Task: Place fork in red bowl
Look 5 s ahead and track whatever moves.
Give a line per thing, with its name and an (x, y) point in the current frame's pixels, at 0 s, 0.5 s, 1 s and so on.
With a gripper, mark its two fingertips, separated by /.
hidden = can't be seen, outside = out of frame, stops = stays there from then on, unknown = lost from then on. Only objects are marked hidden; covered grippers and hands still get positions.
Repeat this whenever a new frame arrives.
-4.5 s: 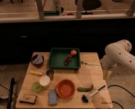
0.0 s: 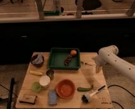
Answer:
robot's right gripper: (97, 73)/(93, 60) (97, 73)/(93, 61) (96, 73)/(93, 61) (96, 73)/(92, 61) (95, 73)/(92, 62) (94, 72)/(91, 61) (93, 71)/(90, 60) (90, 70)/(88, 63) (89, 68)/(88, 66) (89, 67)/(89, 67) (90, 68)/(89, 67)

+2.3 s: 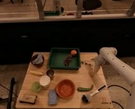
metal fork: (89, 64) (89, 64) (89, 64) (90, 65) (90, 66) (91, 66) (92, 64) (91, 64) (89, 65) (88, 67) (86, 69)
robot's right gripper: (95, 73)/(92, 61) (93, 71)/(90, 60) (91, 71)/(88, 61) (89, 69)/(88, 65) (89, 67)/(88, 67) (89, 67)/(89, 67) (90, 65)/(90, 64) (91, 63)/(91, 62) (90, 64)/(89, 63) (88, 65)/(88, 64) (87, 66)/(87, 65)

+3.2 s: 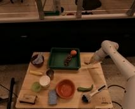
metal fork: (92, 63) (91, 64) (89, 66) (87, 68) (85, 69) (83, 71) (82, 73) (80, 75) (78, 76) (76, 78) (74, 80)
robot's right gripper: (91, 64)/(91, 63) (91, 63)/(91, 62) (89, 64)/(89, 63) (88, 65)/(88, 64) (87, 67)/(86, 66) (85, 68)/(85, 68) (84, 70)/(83, 69) (81, 72)/(80, 71) (79, 74)/(78, 73) (77, 77)/(76, 76) (75, 80)/(74, 79)

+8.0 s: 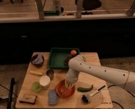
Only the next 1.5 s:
robot's right gripper: (71, 90)/(64, 87) (74, 91)/(62, 85) (75, 92)/(61, 85) (75, 91)/(61, 84)

